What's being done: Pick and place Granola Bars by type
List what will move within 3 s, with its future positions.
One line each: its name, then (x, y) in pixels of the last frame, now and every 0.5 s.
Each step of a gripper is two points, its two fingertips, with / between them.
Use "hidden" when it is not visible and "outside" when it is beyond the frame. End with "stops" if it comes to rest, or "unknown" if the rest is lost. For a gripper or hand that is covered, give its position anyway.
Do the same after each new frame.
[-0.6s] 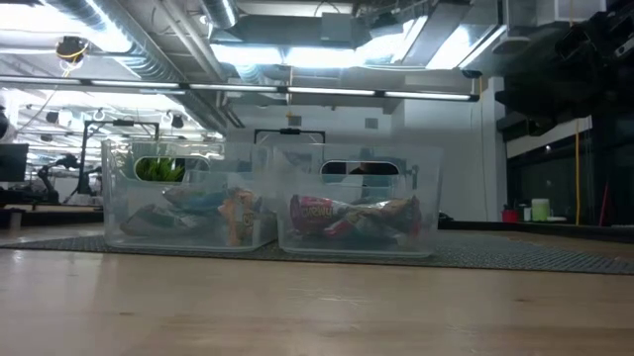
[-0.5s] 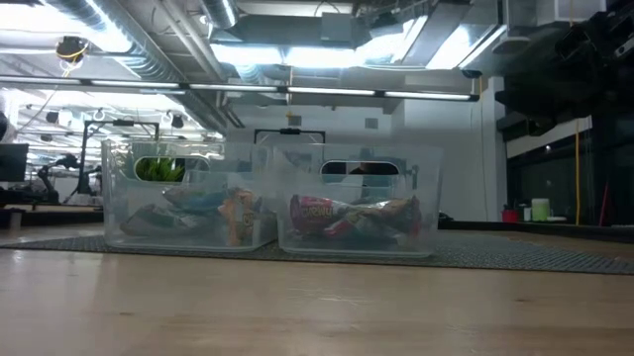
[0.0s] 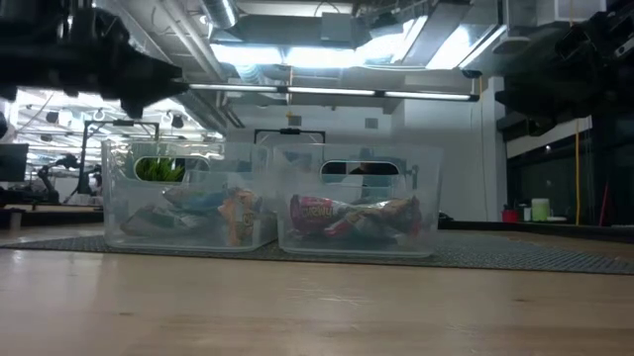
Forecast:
robot's left gripper: (187, 87)/(182, 74) (189, 100)/(186, 86) (177, 66)/(169, 46) (169, 49)/(156, 27) (170, 91)/(157, 85) stops

